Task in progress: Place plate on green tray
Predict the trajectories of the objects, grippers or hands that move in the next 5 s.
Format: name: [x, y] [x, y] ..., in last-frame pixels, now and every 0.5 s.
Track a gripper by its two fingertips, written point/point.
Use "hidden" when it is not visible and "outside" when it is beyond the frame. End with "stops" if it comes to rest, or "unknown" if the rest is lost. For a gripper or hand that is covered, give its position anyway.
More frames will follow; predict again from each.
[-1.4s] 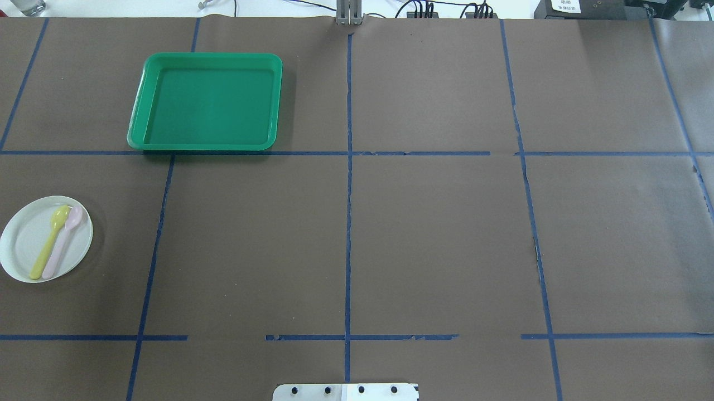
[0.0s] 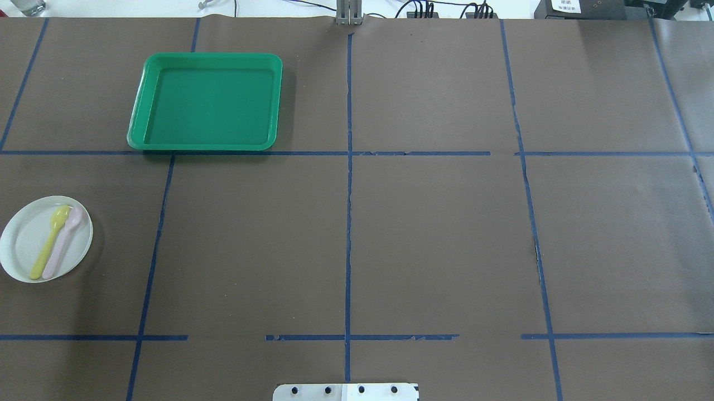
white plate: [46, 239] [46, 239] [46, 239] [49, 240] [68, 238] [121, 196] [169, 137] [190, 114] [210, 94] [212, 97] [213, 99]
yellow plastic spoon: [51, 239] [51, 239] [51, 239] [54, 240] [73, 240] [126, 198] [172, 140] [193, 116] [212, 96] [214, 99] [215, 101]
pink plastic spoon: [64, 241] [64, 241] [64, 241] [66, 242] [86, 241] [140, 198] [187, 139] [207, 115] [225, 95] stops
black robot gripper: outside outside outside [21, 239]/[17, 244] [34, 235]/[32, 239] [83, 196]/[81, 201] [131, 142]/[129, 146] [154, 117]/[152, 122] [171, 95]/[168, 100] [134, 92]/[128, 95] [102, 89]/[94, 91]

